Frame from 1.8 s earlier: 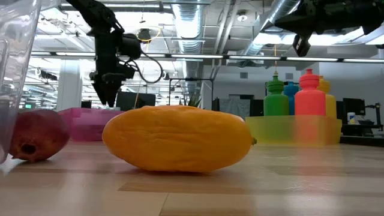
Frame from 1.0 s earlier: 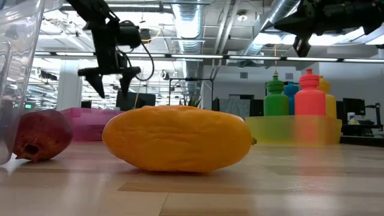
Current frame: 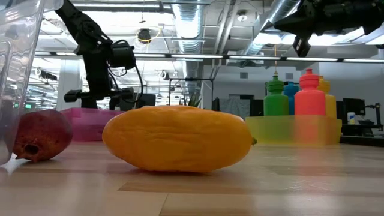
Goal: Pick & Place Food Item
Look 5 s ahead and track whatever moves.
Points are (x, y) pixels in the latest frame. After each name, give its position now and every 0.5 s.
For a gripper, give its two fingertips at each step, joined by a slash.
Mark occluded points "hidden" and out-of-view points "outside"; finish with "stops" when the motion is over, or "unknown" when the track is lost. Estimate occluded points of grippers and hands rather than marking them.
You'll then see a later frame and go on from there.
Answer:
robot's left gripper: (102, 121)/(113, 120) (106, 109)/(115, 106) (101, 112)/(110, 107) (103, 117)/(113, 109) (105, 111)/(119, 98) (105, 92)/(118, 78) (123, 106)/(125, 104) (103, 97)/(103, 97) (116, 104)/(116, 104) (97, 117)/(97, 117) (131, 39)/(131, 39)

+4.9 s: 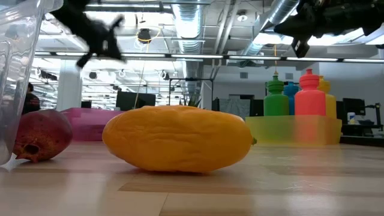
clear plastic bin: (13, 78) (13, 78) (13, 78) (13, 78) (13, 78) (13, 78) (13, 78) (10, 77) (6, 73) hidden hidden
robot's left gripper: (128, 64)/(128, 64) (112, 39)/(112, 36) (15, 88)/(22, 81) (23, 83)/(35, 80) (20, 73)/(36, 71) outside outside outside outside outside outside
robot's right gripper: (274, 30)/(274, 30) (269, 43)/(269, 46) (269, 43)/(267, 49) (269, 43)/(268, 50) stops

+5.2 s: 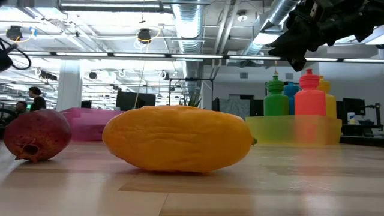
bright red fruit: hidden hidden hidden (5, 110) (102, 45) hidden hidden hidden hidden hidden hidden
robot's left gripper: outside outside outside outside (108, 59)/(121, 40) outside outside outside outside outside outside

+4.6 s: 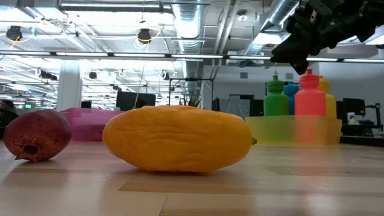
robot's left gripper: outside outside (121, 72)/(121, 47) (161, 90)/(176, 82) (183, 80)/(196, 75) (182, 101)/(197, 102) (176, 113)/(192, 114) (173, 119)/(185, 119) (179, 113)/(191, 112) (183, 43)/(193, 31) outside

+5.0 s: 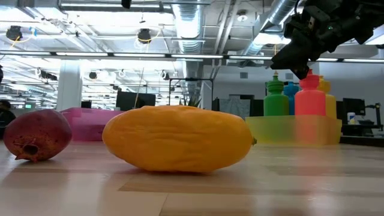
robot's left gripper: outside outside outside outside outside outside outside outside outside (151, 19)/outside (160, 70)/(171, 51)
robot's right gripper: (271, 61)/(271, 67) (271, 61)/(271, 67) (274, 64)/(273, 70) (276, 67)/(275, 73) (275, 69)/(274, 74) (275, 69)/(275, 74) (275, 69)/(275, 74) (274, 67)/(274, 75) stops

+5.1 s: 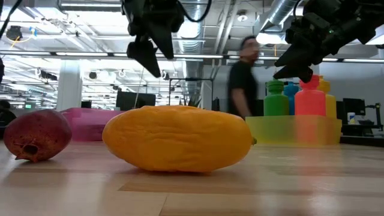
robot's left gripper: (160, 76)/(171, 58) (157, 80)/(172, 62) (126, 86)/(147, 70) (90, 76)/(112, 56) (67, 77)/(91, 57) (45, 107)/(68, 92) (41, 114)/(66, 101) (28, 126)/(49, 118) (15, 144)/(27, 145) (86, 116)/(100, 110) (154, 13)/outside
robot's right gripper: (274, 65)/(274, 76) (275, 66)/(274, 77) (275, 65)/(274, 76) (275, 65)/(274, 76) (275, 66)/(274, 77) (276, 67)/(275, 78) (279, 71)/(278, 82) stops

